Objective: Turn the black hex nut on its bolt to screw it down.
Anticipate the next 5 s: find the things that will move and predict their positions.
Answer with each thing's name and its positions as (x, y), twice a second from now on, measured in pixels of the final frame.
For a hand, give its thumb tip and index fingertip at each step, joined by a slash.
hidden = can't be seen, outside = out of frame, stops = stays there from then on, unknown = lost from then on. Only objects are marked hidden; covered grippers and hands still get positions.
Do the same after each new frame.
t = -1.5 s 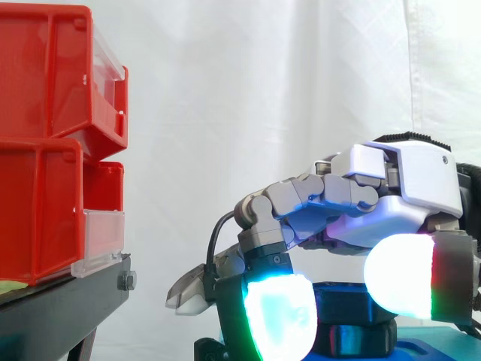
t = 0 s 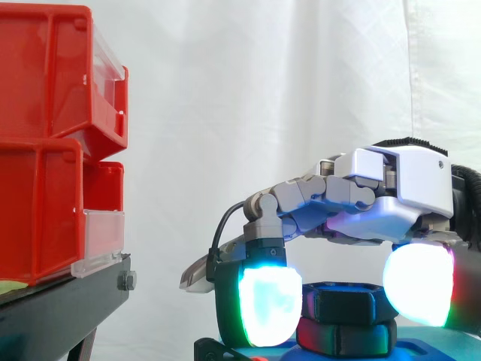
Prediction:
five-fingered robot hand: (406, 307)/(275, 331) (404, 344)/(280, 335) (406, 347)/(281, 336) (404, 346)/(283, 335) (407, 346)/(283, 334) (401, 293)/(263, 288) (442, 240)/(304, 255) (476, 235)/(381, 257) (479, 244)/(449, 263) (479, 178)/(408, 247) (479, 104)/(381, 198)

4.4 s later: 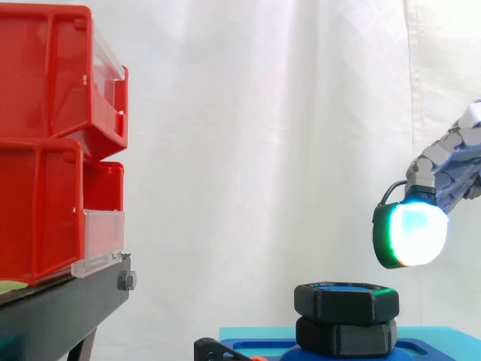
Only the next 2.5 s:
five-fingered robot hand: (479, 192)/(413, 254) (479, 124)/(386, 220) (478, 38)/(363, 128) (464, 9)/(352, 105) (460, 9)/(349, 99) (458, 8)/(349, 99)

